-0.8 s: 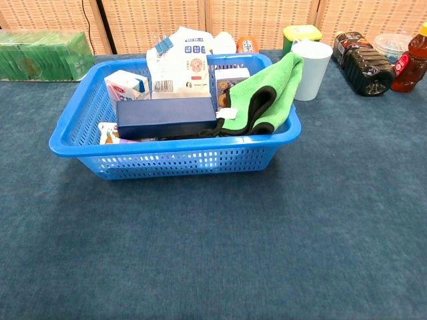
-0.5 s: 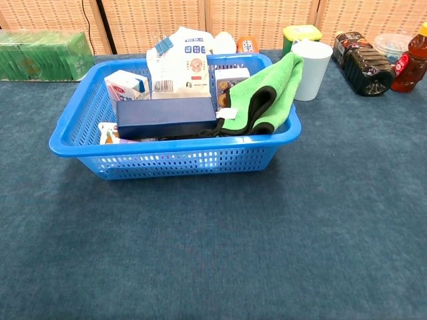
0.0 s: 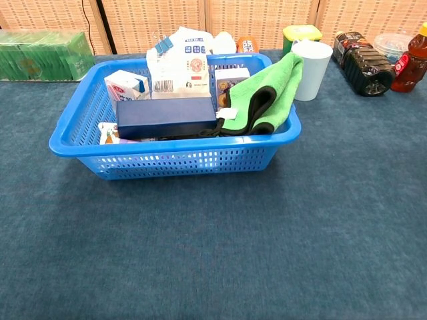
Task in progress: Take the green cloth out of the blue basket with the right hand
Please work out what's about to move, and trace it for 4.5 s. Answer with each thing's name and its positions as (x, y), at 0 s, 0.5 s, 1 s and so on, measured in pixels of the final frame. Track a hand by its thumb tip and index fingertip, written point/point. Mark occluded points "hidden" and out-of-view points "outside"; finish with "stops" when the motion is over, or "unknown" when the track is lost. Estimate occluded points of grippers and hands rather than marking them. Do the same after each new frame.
green cloth with black trim: (262, 101) (262, 101) (262, 101) (262, 102) (258, 95) (261, 63) (332, 18) (390, 26) (397, 65) (388, 95)
long dark blue box: (166, 118) (166, 118) (166, 118) (166, 118) (166, 118) (167, 119) (169, 124) stops
right robot hand: outside (370, 104)/(304, 11) (320, 110)/(260, 39) (286, 108)/(249, 68) (259, 74)/(239, 57) outside outside outside (407, 41)/(390, 30) (419, 59)/(400, 24)

